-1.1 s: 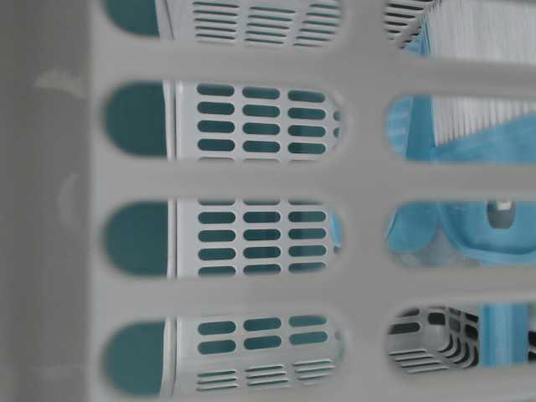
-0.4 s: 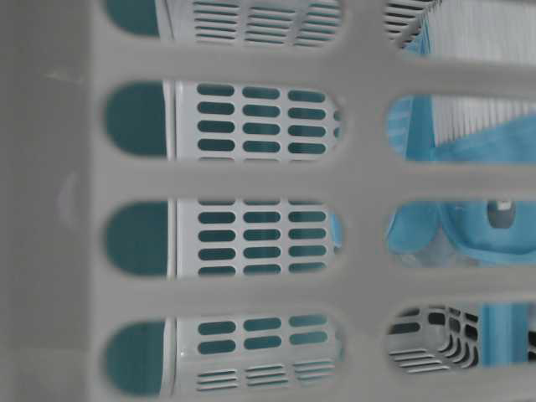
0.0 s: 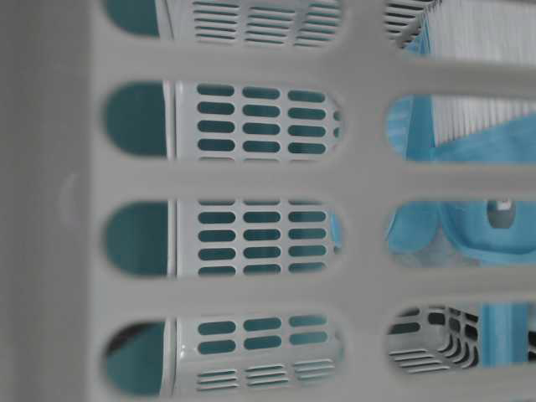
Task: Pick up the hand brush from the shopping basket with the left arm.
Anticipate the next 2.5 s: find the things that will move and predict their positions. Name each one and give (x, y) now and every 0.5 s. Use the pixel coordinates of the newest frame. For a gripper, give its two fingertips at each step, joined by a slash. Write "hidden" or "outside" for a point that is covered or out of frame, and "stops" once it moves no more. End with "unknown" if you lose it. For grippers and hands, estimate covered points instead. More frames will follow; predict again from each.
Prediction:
black gripper: (163, 317)/(151, 301) (289, 328)/(272, 307) (411, 343)/(377, 320) (473, 350)/(437, 322) (533, 357)/(496, 325) (534, 347)/(504, 321)

